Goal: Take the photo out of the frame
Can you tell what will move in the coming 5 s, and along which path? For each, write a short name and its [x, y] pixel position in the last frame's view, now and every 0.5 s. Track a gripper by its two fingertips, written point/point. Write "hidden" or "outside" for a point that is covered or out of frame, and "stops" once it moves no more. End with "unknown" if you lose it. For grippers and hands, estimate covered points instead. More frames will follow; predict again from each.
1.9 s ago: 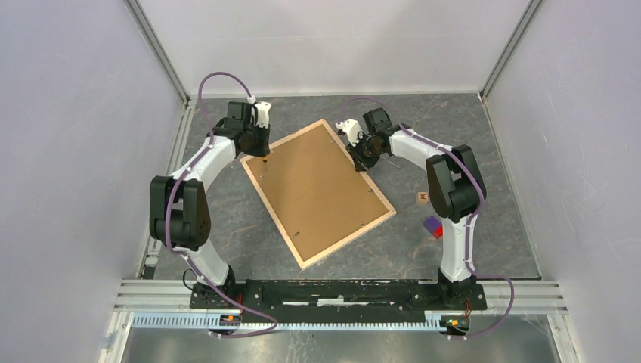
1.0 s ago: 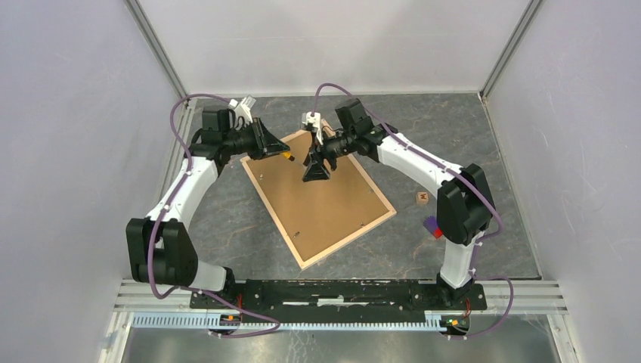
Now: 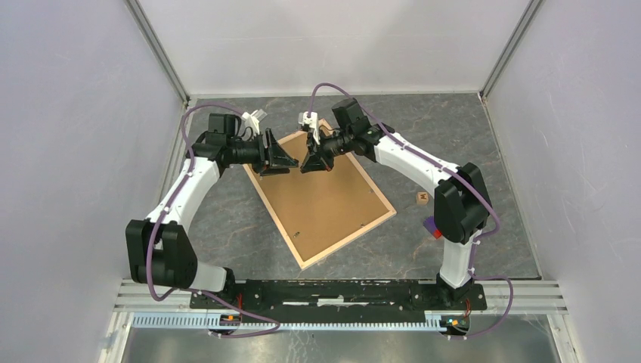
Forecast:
small orange-handled screwdriver: [298, 165] [298, 171] [273, 171] [251, 169] [251, 168] [255, 168] [259, 169] stops
robot's left gripper: [290, 170]/[298, 165] [293, 170]/[296, 167] [281, 170]/[284, 169] [248, 167]/[252, 167] [248, 168]/[252, 168] [253, 166]/[257, 167] stops
robot's right gripper: [301, 169]/[301, 169] [301, 176]/[301, 176] [309, 176]/[310, 163] [345, 155]/[361, 136] [354, 164]/[371, 148] [357, 170]/[372, 156] stops

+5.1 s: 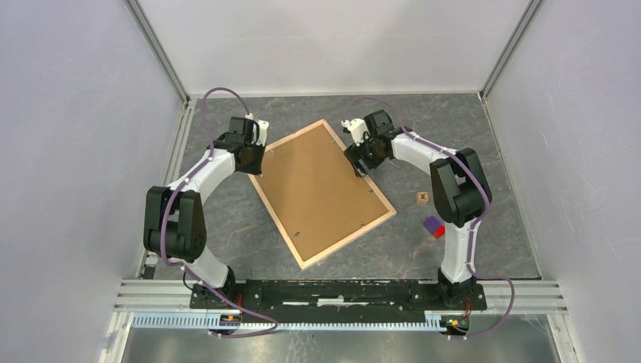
wooden picture frame: [317, 191] [317, 191] [317, 191] [329, 186] [322, 209] [322, 208] [324, 205] [324, 205] stops
small orange-handled screwdriver: [259, 174] [265, 175] [258, 161] [249, 160] [249, 163] [253, 193] [256, 204] stops
robot's left gripper: [256, 170]/[260, 171] [264, 171]/[267, 172] [256, 156]/[260, 156] [247, 158]/[251, 158] [248, 160]/[252, 160] [250, 191]/[253, 193] [256, 197]/[259, 200] [256, 194]/[258, 197] [257, 198]/[259, 201] [259, 201]/[261, 204] [262, 201]/[264, 204]
robot's right gripper: [358, 173]/[372, 161] [358, 173]/[371, 162] [357, 168]/[362, 164] [363, 152]/[363, 152] [338, 164]/[338, 164] [335, 161]/[335, 161] [337, 159]/[337, 156] stops

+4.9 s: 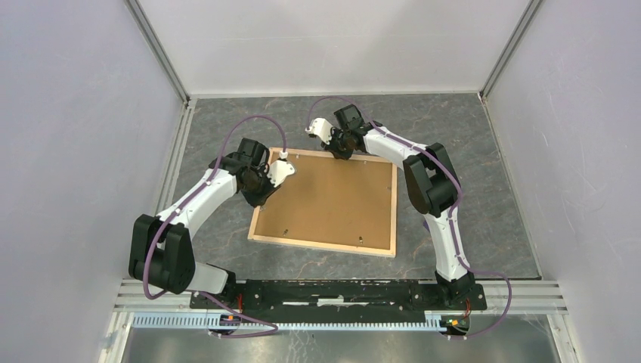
small orange-handled screwdriver: [257, 207] [260, 208] [263, 217] [260, 213] [261, 211] [261, 211] [262, 209] [267, 201] [268, 177] [266, 171] [265, 171]
robot's left gripper: [262, 201]/[264, 204] [262, 201]/[264, 205] [266, 214]/[268, 217] [260, 208]/[262, 211] [262, 205]/[263, 209] [262, 205]/[262, 209] [265, 204]/[266, 208] [272, 198]/[273, 202] [271, 171]/[274, 174] [263, 166]/[266, 168] [261, 166]/[265, 167]
robot's right gripper: [338, 155]/[339, 153] [339, 154]/[340, 152] [338, 155]/[340, 152] [340, 158]/[345, 146] [340, 160]/[345, 148] [340, 160]/[345, 149] [340, 160]/[343, 152] [339, 161]/[343, 153] [339, 158]/[341, 153] [361, 165]/[371, 157] [386, 211]/[397, 207]

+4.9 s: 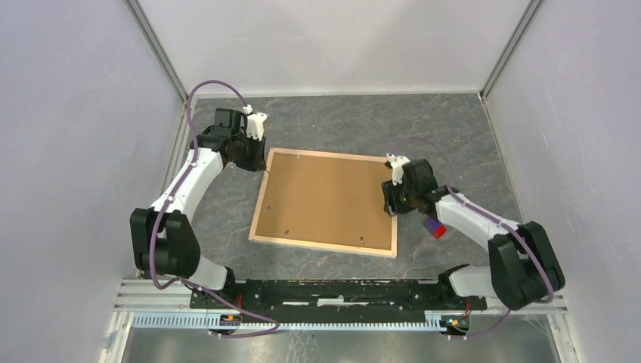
wooden picture frame: [327, 201] [323, 196] [318, 191] [316, 186] [319, 185] [319, 185] [319, 185] [325, 187] stops
small orange-handled screwdriver: [265, 170] [262, 171] [259, 172] [260, 174] [260, 175] [259, 176] [259, 177] [259, 181] [269, 204] [274, 220] [274, 221]
robot's left gripper: [261, 166]/[265, 167] [260, 166]/[264, 167] [256, 166]/[260, 167] [256, 169]/[260, 170] [256, 170]/[260, 171] [255, 169]/[259, 170] [254, 172]/[258, 173] [255, 176]/[259, 178] [268, 195]/[271, 197] [275, 219]/[276, 222] [274, 218]/[275, 222]
robot's right gripper: [384, 208]/[395, 204] [392, 206]/[395, 206] [378, 170]/[378, 170] [358, 140]/[359, 138] [367, 124]/[389, 107] [368, 190]/[390, 191] [363, 189]/[379, 191] [381, 165]/[381, 165] [363, 171]/[379, 166] [370, 203]/[384, 196] [373, 204]/[384, 199]

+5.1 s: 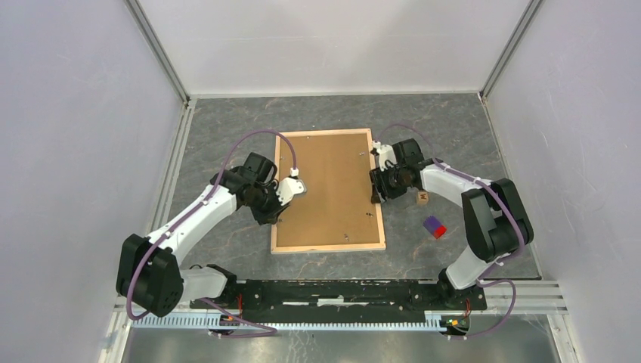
small orange-handled screwdriver: [274, 221] [275, 219] [276, 215] [276, 212] [276, 210] [275, 212] [276, 212] [280, 211] stops
robot's left gripper: [274, 217]/[275, 221] [274, 214]/[276, 218] [275, 210]/[277, 213] [280, 205]/[282, 209] [272, 203]/[275, 206] [270, 209]/[274, 210] [271, 208]/[275, 209] [274, 208]/[278, 209] [285, 208]/[289, 209] [277, 206]/[281, 207] [280, 208]/[284, 208]

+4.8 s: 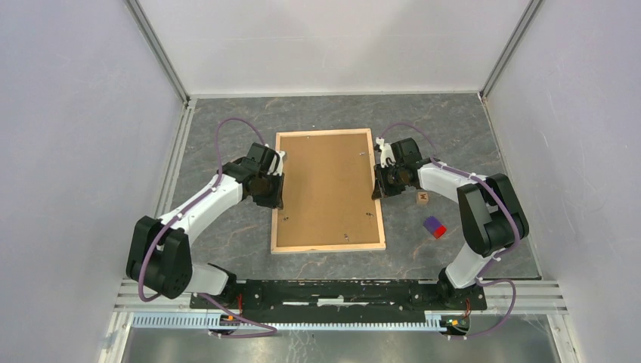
small orange-handled screwdriver: [281, 210] [284, 211] [282, 181] [280, 150] [278, 147] [276, 152] [273, 157] [273, 160] [276, 161] [280, 162] [275, 163]
robot's left gripper: [278, 207]/[282, 207] [281, 208]/[285, 208] [271, 142]/[275, 143] [278, 138]/[282, 139] [278, 141]/[281, 142] [275, 147]/[278, 148] [271, 153]/[274, 155] [272, 157]/[275, 159] [274, 158]/[277, 160] [279, 159]/[282, 161] [272, 160]/[275, 162]

